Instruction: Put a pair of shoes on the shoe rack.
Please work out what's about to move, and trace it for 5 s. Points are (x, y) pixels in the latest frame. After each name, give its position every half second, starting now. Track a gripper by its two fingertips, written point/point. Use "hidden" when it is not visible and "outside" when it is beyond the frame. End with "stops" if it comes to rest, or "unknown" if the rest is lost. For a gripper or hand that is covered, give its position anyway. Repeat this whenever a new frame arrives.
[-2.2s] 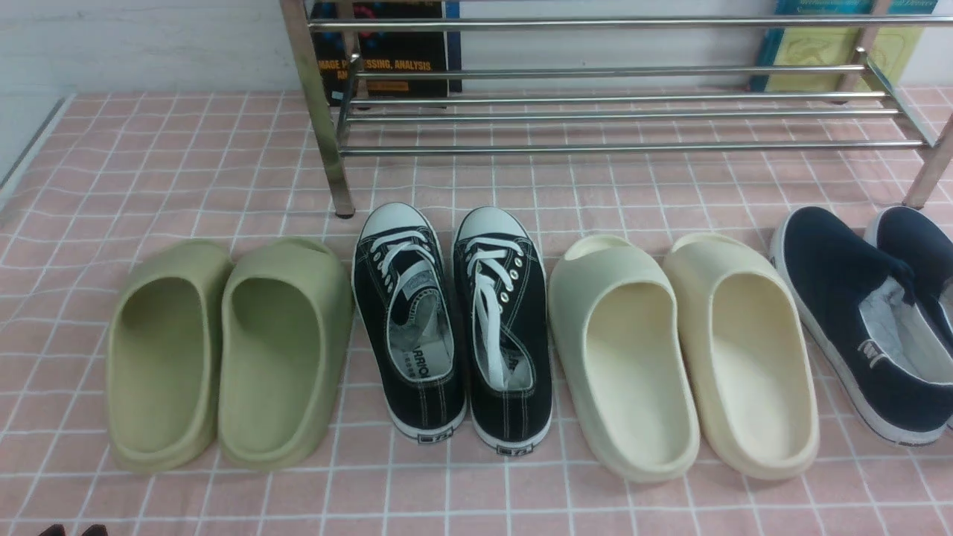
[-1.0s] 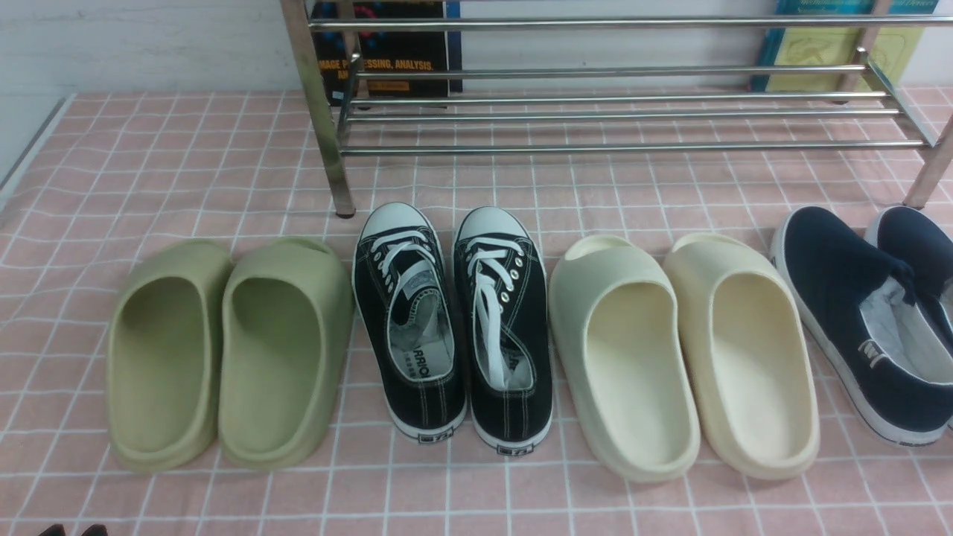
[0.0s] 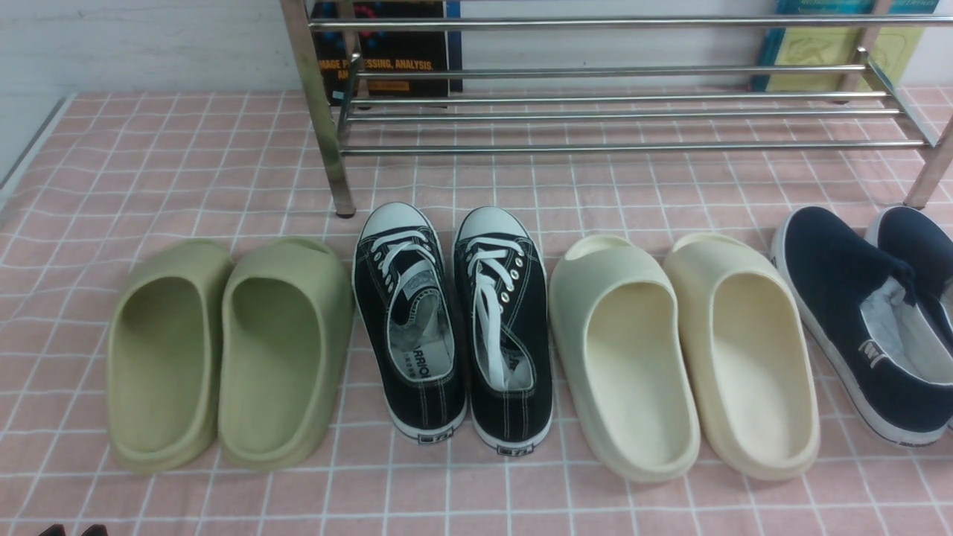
navy slip-on shoe: (870, 325) (870, 325) (870, 325) (870, 325) (872, 322) (843, 225) (774, 113) (734, 85) (724, 91) stops
robot's right gripper: outside outside outside (860, 322)/(909, 311) (853, 365)/(858, 364) (854, 260)/(859, 259) (750, 129)/(753, 128) (715, 117)/(719, 116) (703, 100)/(743, 91) (839, 136)/(840, 136) (789, 150)/(790, 150)

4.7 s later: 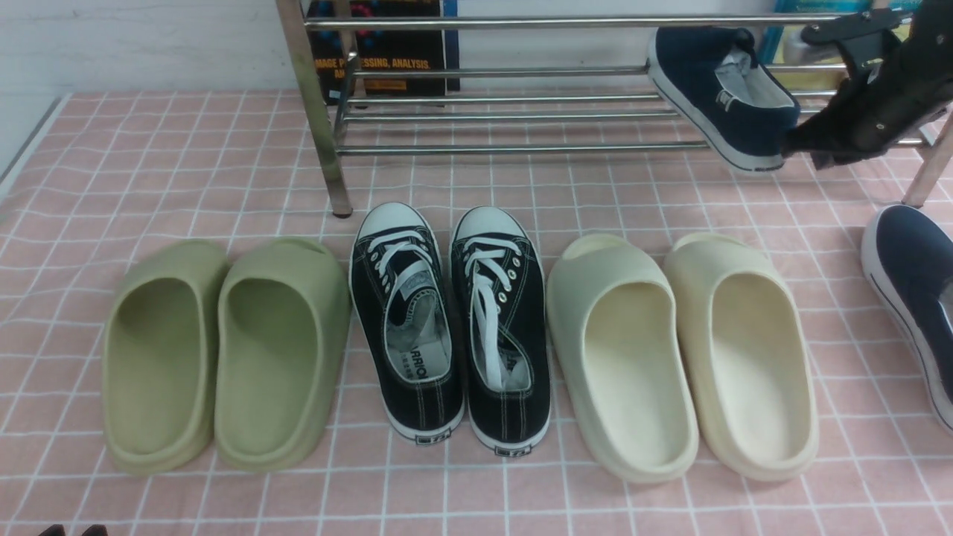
navy slip-on shoe: (931, 310) (931, 310) (931, 310) (931, 310) (926, 294) (913, 255) (880, 122) (828, 99) (800, 88) stops
robot's right gripper: (820, 158)/(821, 158) (792, 160)/(794, 160) (909, 110)/outside (945, 355)/outside (948, 364)/(952, 363) (941, 315)/(945, 315) (873, 151)/(876, 151) (790, 124)/(793, 123) (782, 116)/(810, 112) (900, 70)/(911, 68) (867, 153)/(867, 153)

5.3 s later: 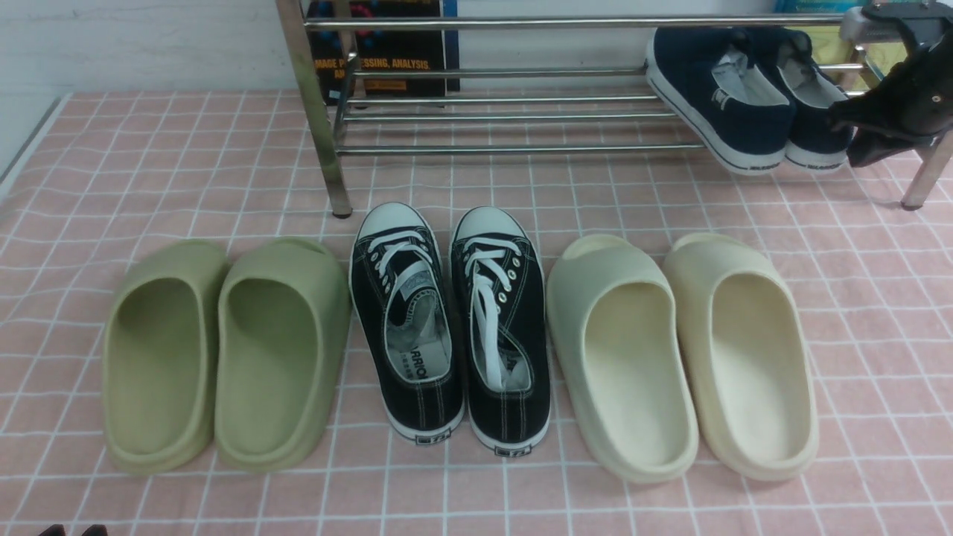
robot's right gripper: (852, 154)/(852, 154) outside outside outside outside outside outside outside outside stops

